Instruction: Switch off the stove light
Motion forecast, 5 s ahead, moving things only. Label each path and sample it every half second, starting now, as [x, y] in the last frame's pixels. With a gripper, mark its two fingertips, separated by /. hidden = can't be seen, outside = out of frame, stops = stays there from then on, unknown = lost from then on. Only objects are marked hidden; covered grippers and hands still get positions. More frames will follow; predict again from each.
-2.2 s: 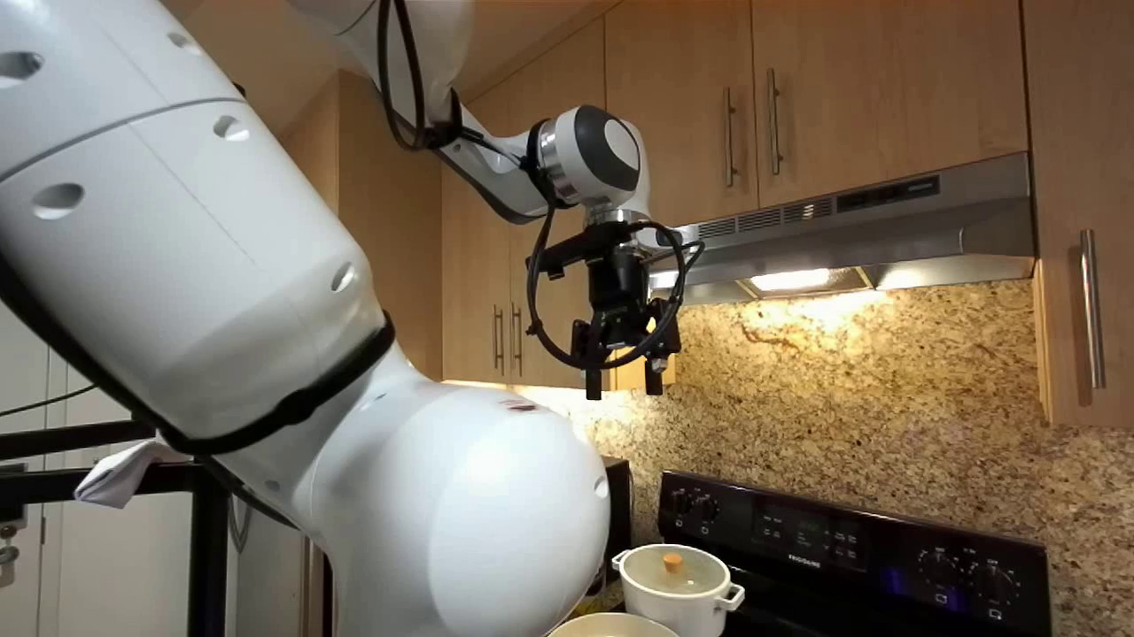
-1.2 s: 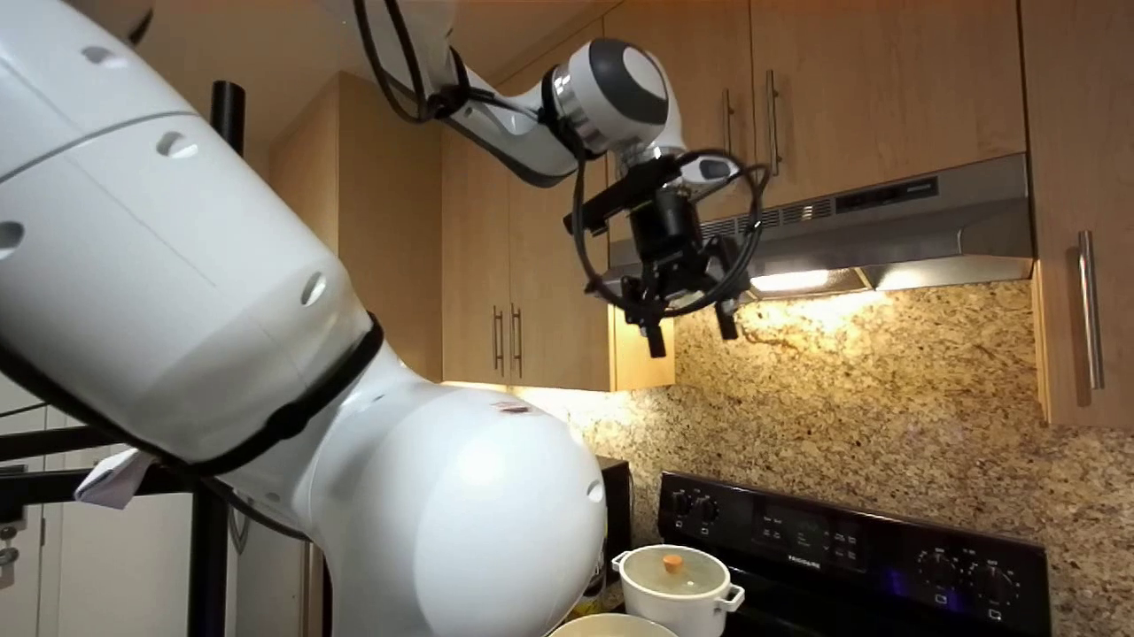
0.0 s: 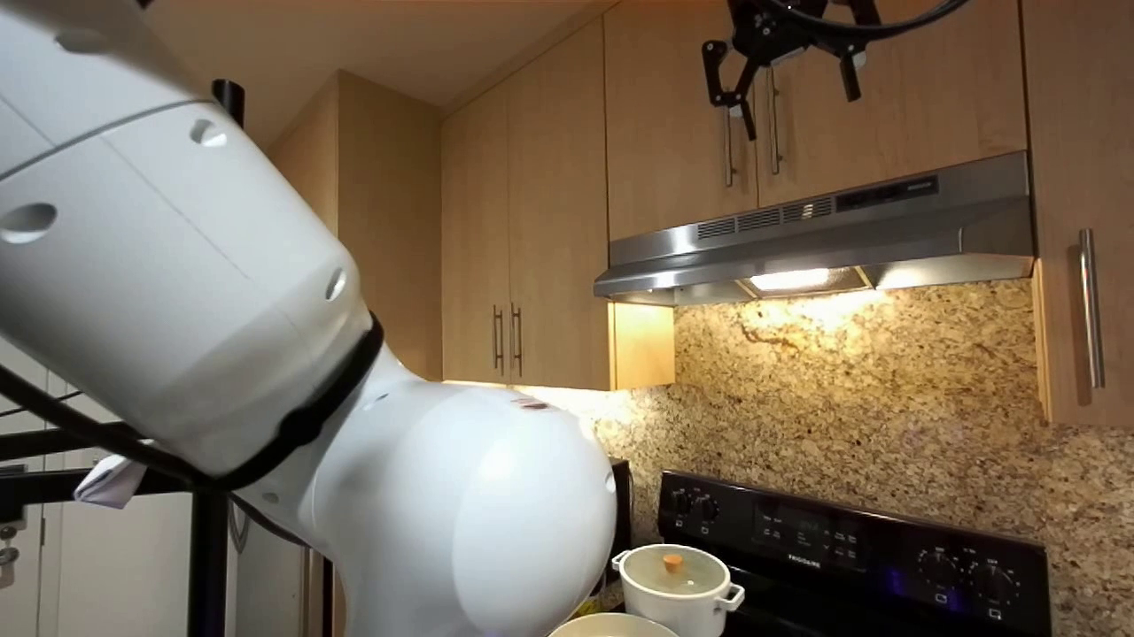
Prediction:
gripper: [854, 102]/[761, 139] [856, 99]/[762, 136] [846, 151]/[761, 178] [900, 171]/[821, 200] [923, 177]/[847, 205] [927, 172]/[853, 199] [918, 170]/[854, 195] [930, 168]/[868, 192] [937, 168]/[875, 191] [937, 175]/[875, 197] [933, 176]/[871, 198]

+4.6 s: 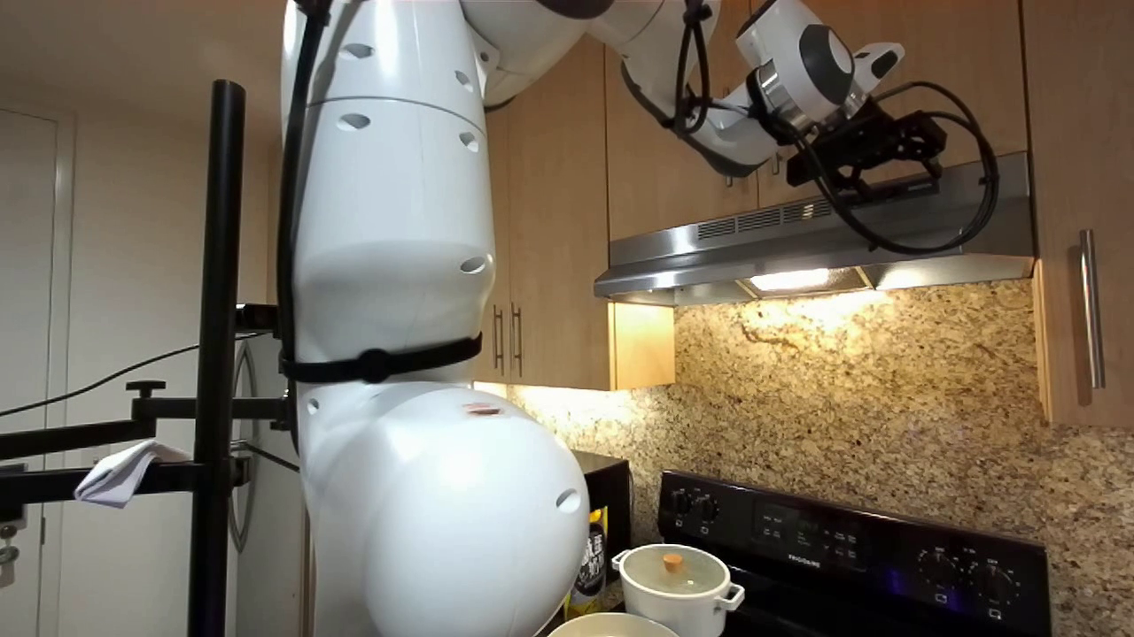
gripper: [936, 175]/[874, 197] [933, 176]/[871, 198] [938, 174]/[876, 197] [938, 174]/[876, 197] [924, 172]/[864, 193] [930, 184]/[872, 201] [957, 182]/[897, 199] [956, 184]/[896, 200] [954, 185]/[895, 199] [949, 163]/[889, 179] [934, 178]/[876, 191]

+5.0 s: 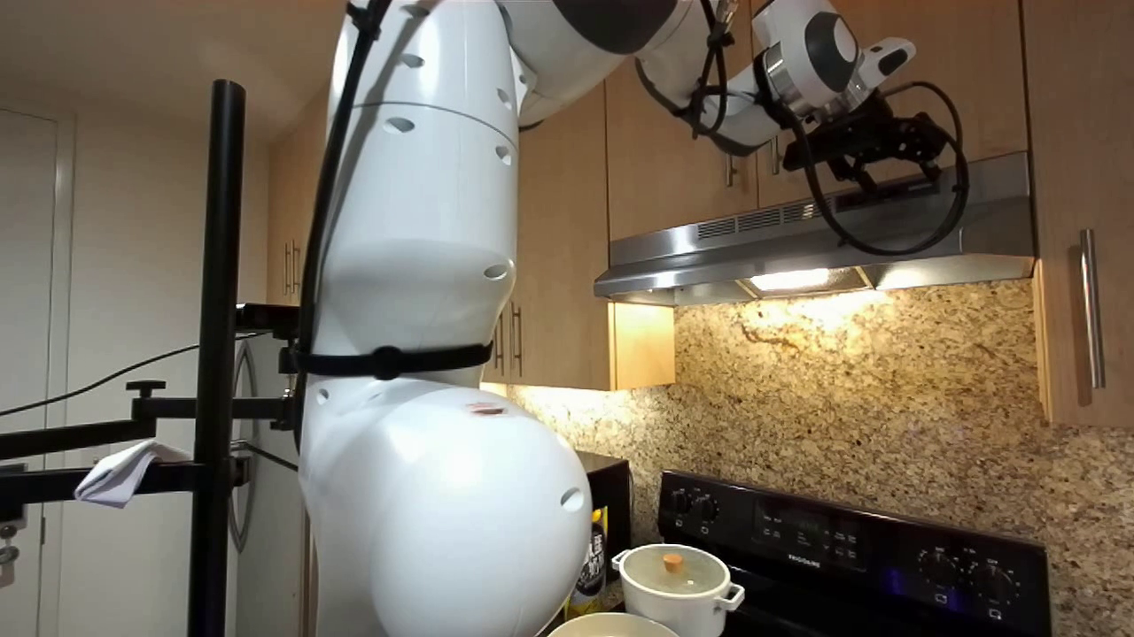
gripper: [934, 178]/[876, 191] [938, 181]/[880, 193] [940, 181]/[882, 193] [946, 186]/[888, 198] [952, 182]/[894, 195] [973, 182]/[913, 196] [980, 167]/[921, 179] [980, 148]/[925, 159] [911, 127]/[859, 153] [832, 196]/[776, 216] [827, 298]/[759, 304]

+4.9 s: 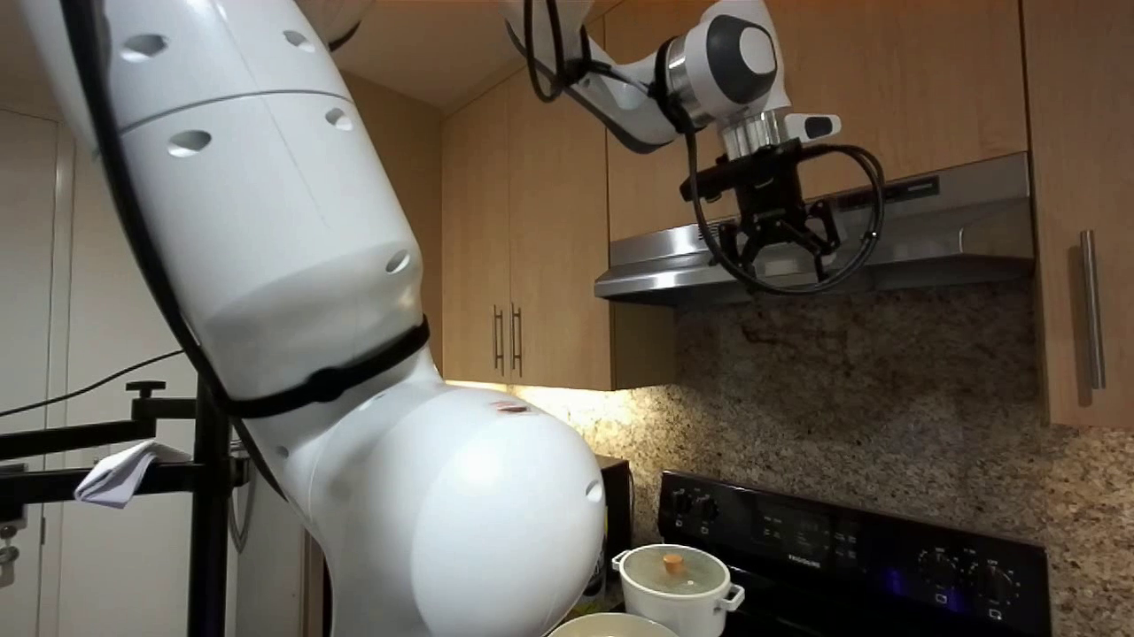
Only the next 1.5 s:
gripper: [823, 284]/[758, 292] [834, 363]/[760, 363] stops

